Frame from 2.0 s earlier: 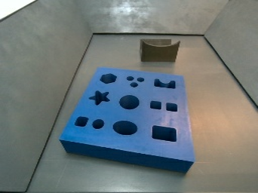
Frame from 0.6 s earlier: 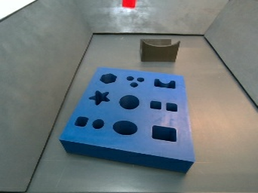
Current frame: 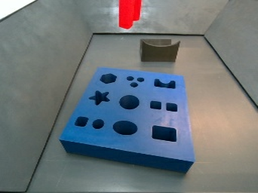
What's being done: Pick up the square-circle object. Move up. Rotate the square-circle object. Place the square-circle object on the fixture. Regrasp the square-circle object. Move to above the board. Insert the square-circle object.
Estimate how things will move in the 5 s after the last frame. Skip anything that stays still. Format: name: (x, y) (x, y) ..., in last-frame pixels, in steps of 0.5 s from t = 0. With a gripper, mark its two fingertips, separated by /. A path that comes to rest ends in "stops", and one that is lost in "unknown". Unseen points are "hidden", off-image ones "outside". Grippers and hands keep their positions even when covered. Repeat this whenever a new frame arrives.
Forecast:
red square-circle peg: (130, 0) (127, 0) (122, 6) (115, 13) (107, 23) (106, 27) (105, 29) (105, 34) (106, 39) (104, 47) (87, 79)
gripper: outside outside outside (122, 13)/(105, 6) (115, 24)/(100, 17) (113, 29)/(99, 21) (110, 32)/(99, 23) (106, 39)/(102, 29) (107, 37)/(108, 28) (97, 49)/(105, 39) (77, 83)/(89, 70)

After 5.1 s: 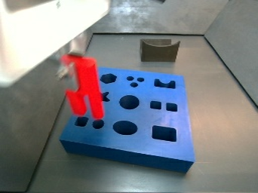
red square-circle peg: (83, 86) (81, 87) (83, 88) (87, 86) (93, 87) (90, 89) (99, 100) (85, 101) (84, 102) (86, 104) (89, 106)
blue board with shaped holes: (130, 117) (130, 117) (130, 117) (130, 117) (130, 117) (130, 117) (130, 117) (130, 117) (129, 116) (129, 112) (129, 108)
gripper: (74, 88)/(86, 74) (71, 91)/(81, 77) (76, 93)/(83, 78) (80, 91)/(87, 77) (86, 92)/(92, 78) (83, 95)/(89, 80) (92, 105)/(98, 90) (76, 107)/(84, 92) (76, 108)/(84, 93) (69, 114)/(77, 98) (83, 113)/(88, 100)

